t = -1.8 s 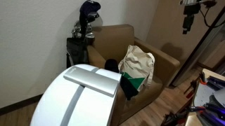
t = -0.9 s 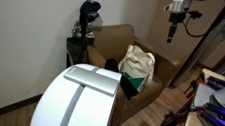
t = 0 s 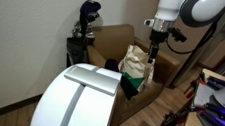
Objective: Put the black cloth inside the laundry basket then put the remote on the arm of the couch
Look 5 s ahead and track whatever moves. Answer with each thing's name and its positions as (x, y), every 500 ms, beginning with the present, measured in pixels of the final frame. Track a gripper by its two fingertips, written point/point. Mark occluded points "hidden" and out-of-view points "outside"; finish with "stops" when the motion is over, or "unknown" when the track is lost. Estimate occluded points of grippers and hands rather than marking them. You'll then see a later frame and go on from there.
black cloth: (121, 79) (121, 79) (121, 79) (121, 79) (121, 79) (121, 79) (119, 76) (118, 61) (117, 42) (126, 33) (136, 37)
gripper: (150, 55)/(149, 63) (147, 55)/(142, 61) (136, 65)/(128, 68) (134, 73)/(127, 80) (131, 82)/(124, 90) (127, 81)/(123, 85) (125, 79)/(124, 79) (116, 58)/(115, 58) (116, 31)/(115, 31) (130, 26)/(129, 25) (140, 34)/(139, 34)

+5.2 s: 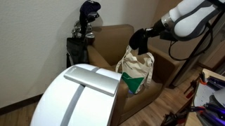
black cloth: (139, 41) (143, 50) (145, 60) (146, 67) stops
gripper: (144, 39)/(143, 38) (146, 45)/(146, 45) (147, 50)/(143, 50) (145, 46)/(138, 48) (139, 48)/(133, 52) (135, 46)/(130, 52) (130, 46)/(125, 54) (141, 50)/(136, 59) (142, 46)/(139, 58) (141, 44)/(139, 55) (140, 46)/(141, 63)

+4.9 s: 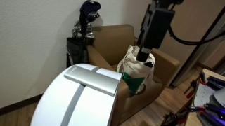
silver remote: (91, 81) (91, 81) (91, 81) (91, 81) (91, 81) (90, 79) (85, 71) (69, 35) (79, 14) (101, 19) (113, 37)
gripper: (140, 45)/(140, 60) (136, 60)/(140, 95) (117, 56)/(111, 93) (112, 51)/(102, 79) (113, 64)/(104, 97) (110, 74)/(104, 94) (107, 75)/(102, 87) (91, 54)/(81, 63) (93, 12)/(83, 12) (113, 26)/(108, 27) (124, 46)/(120, 48)

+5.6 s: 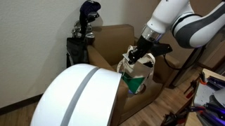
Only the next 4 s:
silver remote: (128, 58) (128, 63) (126, 83) (118, 77) (117, 74) (118, 77) hidden hidden hidden
gripper: (133, 62)/(130, 64) (134, 66)/(130, 67) (131, 86)/(127, 88) (121, 82)/(117, 84) (121, 79)/(117, 80) (122, 80)/(118, 81) (121, 81)/(117, 82) (122, 79)/(114, 82) (119, 74)/(108, 78)

